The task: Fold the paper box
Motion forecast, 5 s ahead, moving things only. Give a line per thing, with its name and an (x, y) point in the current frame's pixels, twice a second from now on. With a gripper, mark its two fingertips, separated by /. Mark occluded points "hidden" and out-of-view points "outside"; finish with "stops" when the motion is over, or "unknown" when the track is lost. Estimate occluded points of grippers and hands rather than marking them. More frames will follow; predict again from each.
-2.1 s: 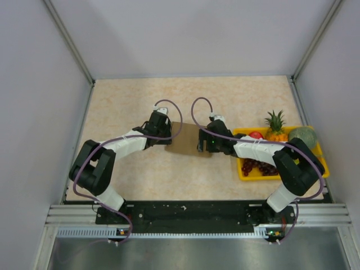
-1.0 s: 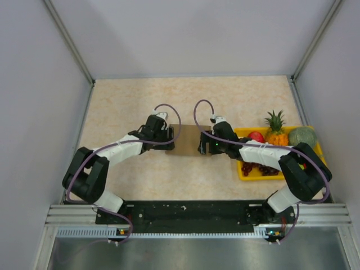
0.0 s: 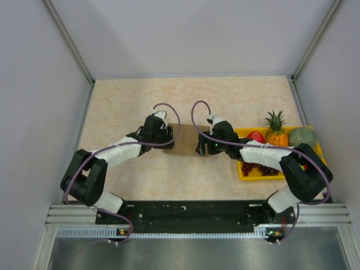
brown cardboard box: (188, 140) (188, 142) (188, 146) (189, 154) (183, 159) (182, 158) (182, 156) (179, 154) (176, 150) stops
robot's left gripper: (163, 143)/(174, 144) (166, 145)/(175, 145) (166, 149)/(175, 149) (167, 150)/(175, 147) (158, 157)/(164, 151) (156, 150)/(159, 142) (161, 144)/(162, 135) (159, 140)/(160, 131) (150, 154)/(153, 146) (155, 166)/(159, 155) (154, 162)/(157, 152)
robot's right gripper: (197, 150)/(210, 147) (197, 150)/(208, 148) (200, 154)/(210, 154) (200, 163)/(211, 167) (196, 159)/(205, 167) (194, 156)/(202, 168) (195, 153)/(202, 167) (194, 147)/(202, 160) (190, 130)/(197, 143) (187, 119)/(193, 132) (191, 122)/(197, 136)

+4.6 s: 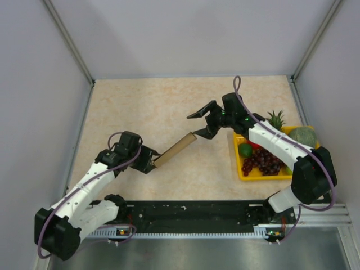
robot's left gripper: (156, 165)/(159, 155) (153, 160)/(157, 150) (152, 153)/(156, 142) (152, 154)/(159, 139) (140, 151)/(151, 136) (140, 146)/(152, 144) (144, 145)/(158, 149) (147, 146)/(158, 149) stops
robot's right gripper: (187, 119)/(193, 132) (191, 122)/(197, 136) (194, 125)/(200, 138) (196, 128)/(203, 142) (205, 126)/(216, 132) (211, 130)/(216, 126) (202, 138)/(205, 135) (201, 137)/(203, 135) stops

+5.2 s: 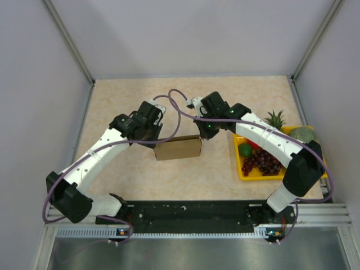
robot's left gripper: (148, 143)/(154, 145) (147, 142)/(153, 144) (153, 142)/(153, 142) (154, 143)/(154, 143) (155, 143)/(155, 143) (156, 145)/(156, 145) (157, 147)/(157, 147) (158, 147)/(158, 147) (157, 141)/(157, 141) (158, 139)/(158, 139) (160, 141)/(160, 141)

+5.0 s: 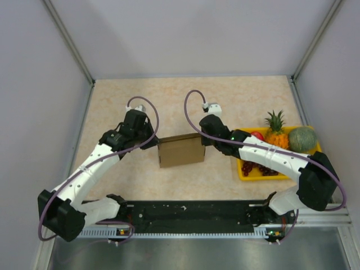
brown cardboard box: (181, 150) (186, 165) (191, 160) (193, 149) (191, 146) (190, 146) (190, 146) (189, 151) (189, 155) (190, 156) (190, 158)
robot's left gripper: (160, 142)/(160, 142) (162, 159)/(162, 159) (166, 155)/(166, 155) (168, 143)/(168, 143) (168, 136)/(168, 136) (168, 137)/(168, 137) (167, 136)/(167, 136) (166, 143)/(166, 143) (165, 154)/(165, 154) (167, 161)/(169, 161) (160, 173)/(170, 172)
robot's right gripper: (202, 136)/(202, 136) (202, 143)/(202, 143) (201, 149)/(209, 146) (201, 142)/(215, 132) (201, 140)/(215, 133) (209, 144)/(218, 139) (215, 143)/(219, 142) (213, 143)/(213, 143) (213, 150)/(213, 150) (213, 151)/(214, 151) (216, 172)/(224, 170)

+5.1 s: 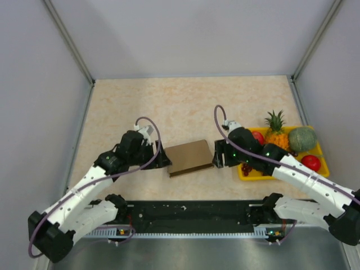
robot's left gripper: (158, 165)/(171, 163) (158, 163)/(173, 161) (158, 170)/(171, 169) (160, 171)/(170, 170) (162, 161)/(173, 160) (167, 165)/(171, 165) (167, 165)/(171, 165) (161, 164)/(171, 163) (159, 171)/(170, 171) (161, 169)/(172, 170) (164, 171)/(175, 171)
robot's right gripper: (214, 161)/(226, 158) (210, 159)/(222, 155) (210, 164)/(222, 160) (210, 165)/(219, 162) (206, 156)/(214, 153) (208, 158)/(210, 157) (208, 158)/(209, 158) (205, 161)/(210, 160) (206, 168)/(211, 166) (205, 166)/(212, 164) (202, 166)/(209, 165)

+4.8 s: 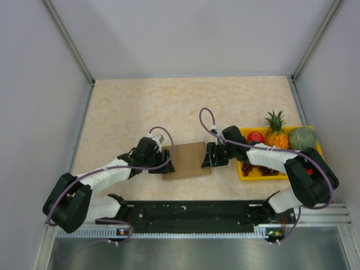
brown cardboard box: (186, 161) (186, 161) (186, 161) (186, 161) (185, 159) (185, 158) (185, 158) (185, 157) (185, 156) (185, 155) (185, 154)
robot's left gripper: (164, 171)/(174, 170) (158, 169)/(171, 168) (138, 154)/(151, 147) (146, 160)/(158, 151) (149, 164)/(160, 155) (153, 169)/(163, 160) (156, 170)/(166, 161) (156, 172)/(166, 162) (158, 173)/(167, 163) (158, 174)/(168, 164) (158, 171)/(168, 160)
robot's right gripper: (202, 166)/(209, 165) (205, 165)/(216, 160) (189, 177)/(193, 162) (188, 184)/(188, 177) (186, 181)/(186, 177) (185, 175)/(185, 175) (185, 170)/(185, 170) (185, 172)/(186, 163) (187, 176)/(187, 169) (185, 169)/(185, 168) (185, 167)/(185, 167)

